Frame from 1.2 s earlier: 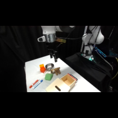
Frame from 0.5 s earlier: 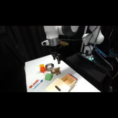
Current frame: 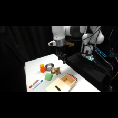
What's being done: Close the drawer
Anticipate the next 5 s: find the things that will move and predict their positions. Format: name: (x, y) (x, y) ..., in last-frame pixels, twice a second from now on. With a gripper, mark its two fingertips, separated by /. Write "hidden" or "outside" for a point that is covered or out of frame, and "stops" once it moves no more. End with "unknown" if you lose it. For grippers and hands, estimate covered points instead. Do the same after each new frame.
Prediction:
black robot gripper: (59, 60)/(64, 64) (62, 62)/(68, 66) (65, 64)/(71, 69) (66, 66)/(72, 71) (66, 68)/(71, 73) (66, 69)/(71, 74) (66, 70)/(71, 74) (66, 70)/(71, 75) (65, 72)/(70, 77) (65, 74)/(70, 79) (64, 74)/(69, 79)

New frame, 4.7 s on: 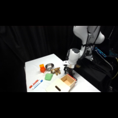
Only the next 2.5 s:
wooden drawer with red front and black handle: (68, 82) (65, 83) (62, 85) (60, 87) stops
black robot gripper: (65, 74)/(70, 79) (63, 74)/(68, 79) (61, 75)/(66, 80) (58, 76)/(64, 82) (57, 76)/(63, 82) (57, 73)/(64, 79)

